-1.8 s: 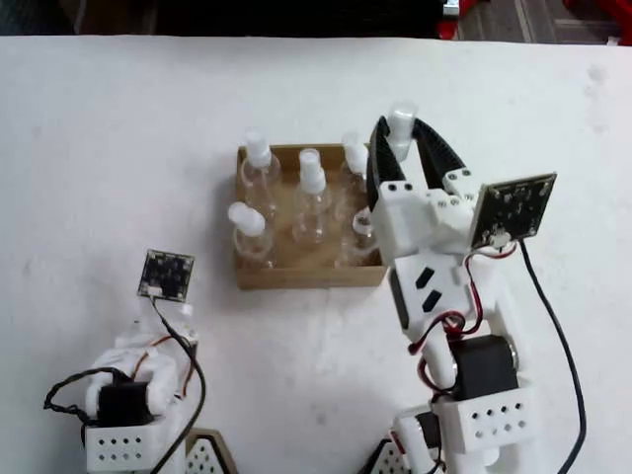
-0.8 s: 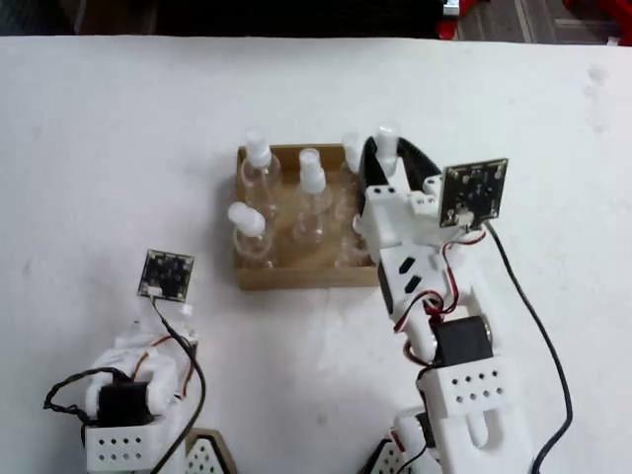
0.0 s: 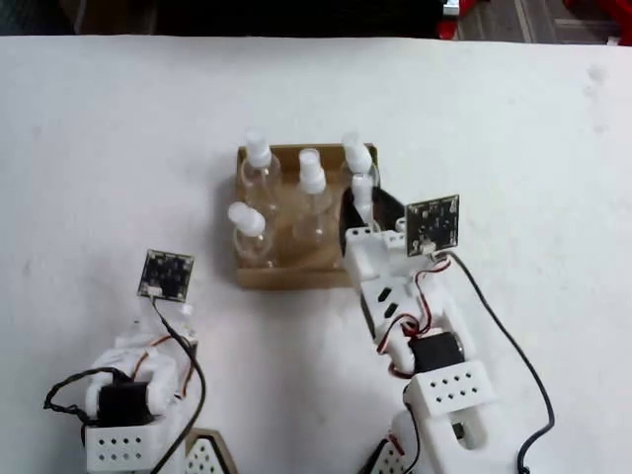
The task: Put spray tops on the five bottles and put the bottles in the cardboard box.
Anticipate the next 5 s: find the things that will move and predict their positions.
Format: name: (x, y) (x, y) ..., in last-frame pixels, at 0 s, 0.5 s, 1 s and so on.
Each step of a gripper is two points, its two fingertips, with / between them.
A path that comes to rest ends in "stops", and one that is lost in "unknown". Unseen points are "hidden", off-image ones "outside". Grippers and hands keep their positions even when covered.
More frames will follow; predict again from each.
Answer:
white spray top: (363, 198) (363, 202) (365, 206) (367, 210) (369, 214) (367, 213) (364, 207) (366, 203) (362, 203) (352, 202) (351, 202)
clear plastic bottle: (357, 244) (358, 243) (360, 245) (361, 247) (362, 249) (360, 248) (354, 245) (351, 242) (349, 241) (344, 239) (343, 239)
right gripper: (350, 188)/(374, 188) (350, 192)/(375, 190) (352, 196)/(377, 194) (354, 199)/(379, 198) (355, 203)/(381, 202) (353, 203)/(379, 202) (350, 198)/(375, 197) (350, 193)/(385, 189) (345, 194)/(380, 189) (337, 195)/(364, 192) (339, 193)/(363, 189)

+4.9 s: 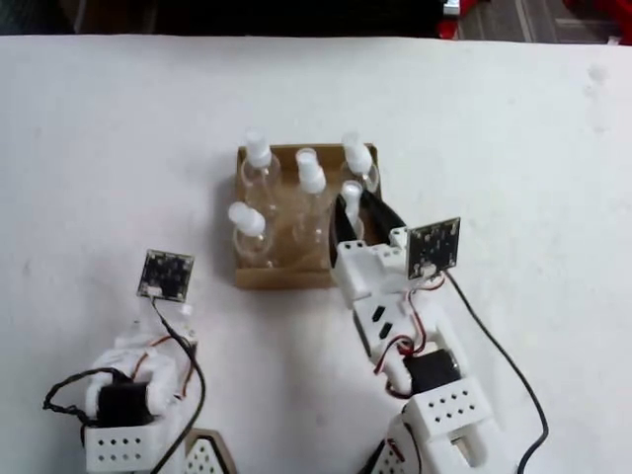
right gripper: (340, 195)/(363, 191) (336, 187)/(359, 184) (331, 187)/(355, 187) (343, 187)/(365, 188) (333, 194)/(357, 194) (333, 198)/(358, 197) (335, 201)/(359, 198) (336, 203)/(368, 197) (332, 209)/(375, 196) (330, 211)/(382, 198) (339, 211)/(418, 199)

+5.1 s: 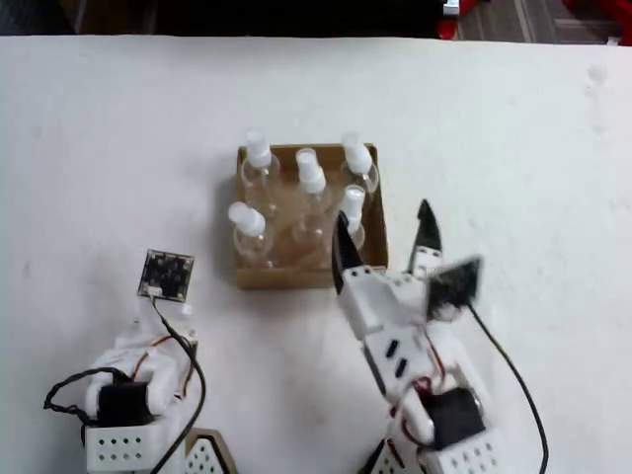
right gripper: (341, 211)/(425, 199) (393, 233)/(484, 237) (445, 254)/(543, 275) (446, 259)/(521, 282) (436, 283)/(476, 298) (428, 312)/(443, 318) (421, 324)/(430, 328) (416, 328)/(424, 331) stops

